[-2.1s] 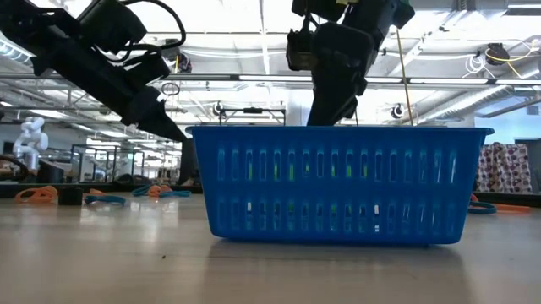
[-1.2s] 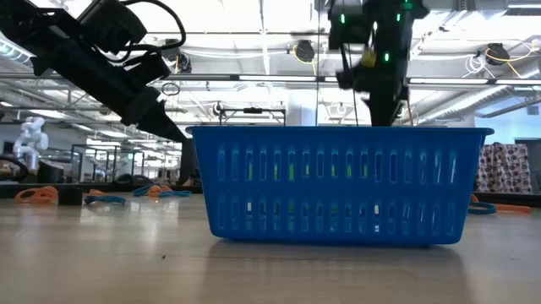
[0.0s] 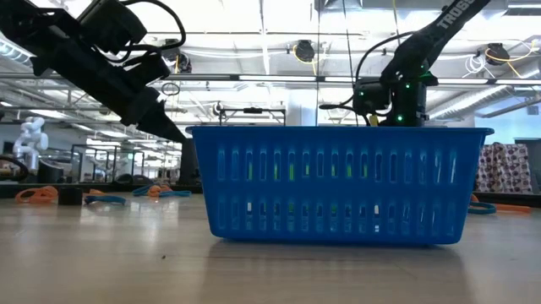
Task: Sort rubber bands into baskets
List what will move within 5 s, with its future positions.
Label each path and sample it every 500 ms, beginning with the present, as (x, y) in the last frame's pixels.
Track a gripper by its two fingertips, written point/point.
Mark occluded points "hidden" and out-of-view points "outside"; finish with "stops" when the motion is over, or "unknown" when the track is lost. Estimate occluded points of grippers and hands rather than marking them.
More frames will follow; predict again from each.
robot's right gripper: (400, 191)/(406, 190) (406, 196)/(411, 196) (407, 202)/(412, 202) (409, 196)/(414, 196) (416, 202)/(421, 201) (400, 187)/(400, 187) (369, 168)/(369, 168) (318, 139)/(318, 139) (300, 159)/(300, 159) (301, 151)/(303, 155) (340, 123)/(342, 128)

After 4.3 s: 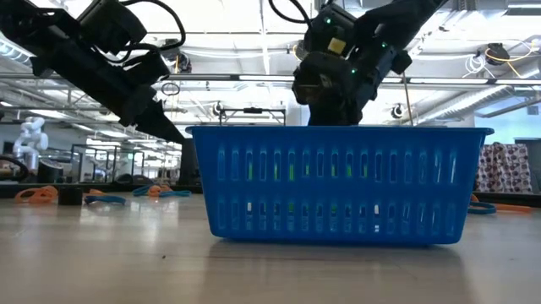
robot's right gripper: (300, 155)/(302, 157) (312, 140)/(314, 146) (431, 106)/(428, 113) outside outside outside outside outside outside outside outside

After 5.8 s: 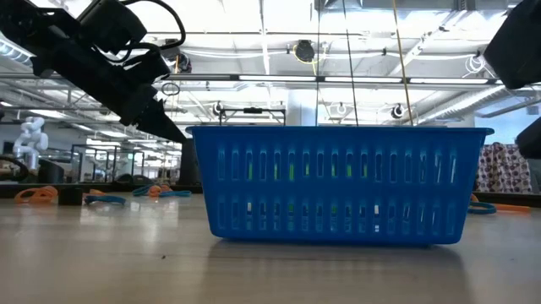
blue rubber band: hidden hidden hidden hidden (336, 106) (314, 114) hidden hidden hidden hidden hidden
robot's right gripper: outside outside outside (531, 95)/(531, 95) (318, 92)/(318, 92) (304, 104)/(304, 105) (329, 119)/(327, 121) (451, 185)/(444, 183) (469, 206)/(461, 203) (450, 191)/(443, 189) (523, 180)/(509, 186)

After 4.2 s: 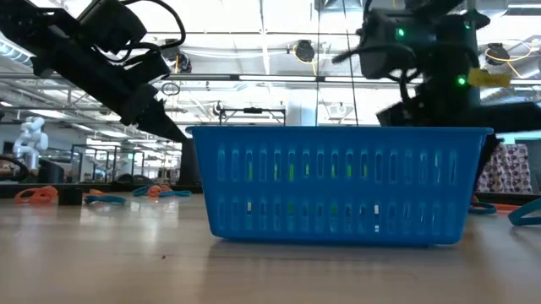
blue rubber band: (477, 208) (477, 208) (477, 208) (477, 208) (477, 208) (477, 208) (477, 208) hidden hidden hidden (296, 130)
robot's right gripper: (462, 198)/(454, 195) (494, 188)/(485, 191) (526, 175)/(513, 183) (508, 201)/(506, 204) (479, 203)/(477, 204) (449, 199)/(448, 197) (440, 200)/(440, 196) (447, 207)/(447, 207) (398, 177)/(398, 177) (317, 125)/(317, 125) (300, 147)/(301, 148)

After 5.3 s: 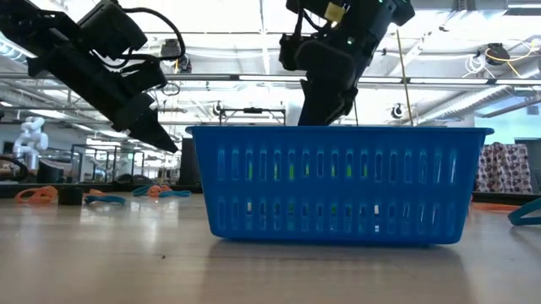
blue rubber band: (145, 191) (145, 191) (145, 191) (145, 191) (161, 185) (177, 180) (197, 166) (237, 116) (238, 112) (239, 114) (243, 117)
robot's left gripper: (174, 150)/(176, 151) (172, 145)/(179, 146) (163, 174)/(170, 176) (166, 182)/(172, 183) (161, 184)/(167, 186) (169, 182)/(170, 182) (217, 153)/(217, 153) (239, 105)/(238, 104) (244, 102)/(243, 102) (244, 103)/(243, 102) (247, 109)/(247, 109)
robot's right gripper: (299, 143)/(300, 144) (295, 142)/(296, 142) (291, 138)/(292, 139) (299, 142)/(300, 143) (301, 142)/(302, 143) (300, 142)/(301, 142) (268, 120)/(268, 120) (264, 117)/(265, 117) (255, 109)/(257, 110) (250, 103)/(251, 104) (251, 105)/(251, 105)

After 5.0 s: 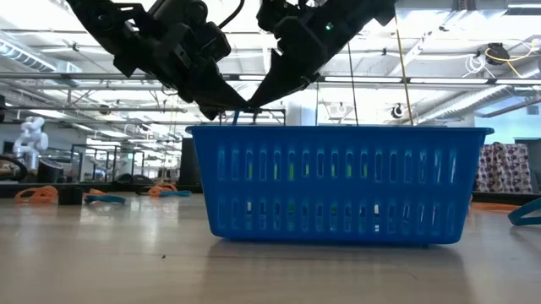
blue rubber band: (105, 199) (105, 199) (105, 199) (105, 199) (105, 199) (105, 199) (105, 199) (105, 199) (109, 199) (172, 154) (208, 116)
robot's left gripper: (247, 109)/(247, 109) (241, 123)/(234, 119) (209, 162)/(205, 160) (208, 163)/(208, 164) (189, 174)/(187, 174) (155, 187)/(146, 186) (123, 193)/(109, 191) (104, 204)/(91, 202) (110, 201)/(109, 201) (185, 133)/(185, 133) (217, 95)/(217, 95)
robot's right gripper: (251, 105)/(251, 105) (290, 137)/(290, 137) (305, 143)/(305, 144) (309, 143)/(310, 145) (318, 139)/(319, 143) (361, 97)/(361, 105) (477, 64)/(464, 76) (480, 56)/(465, 65) (431, 64)/(420, 70) (296, 107)/(293, 102) (250, 90)/(249, 86)

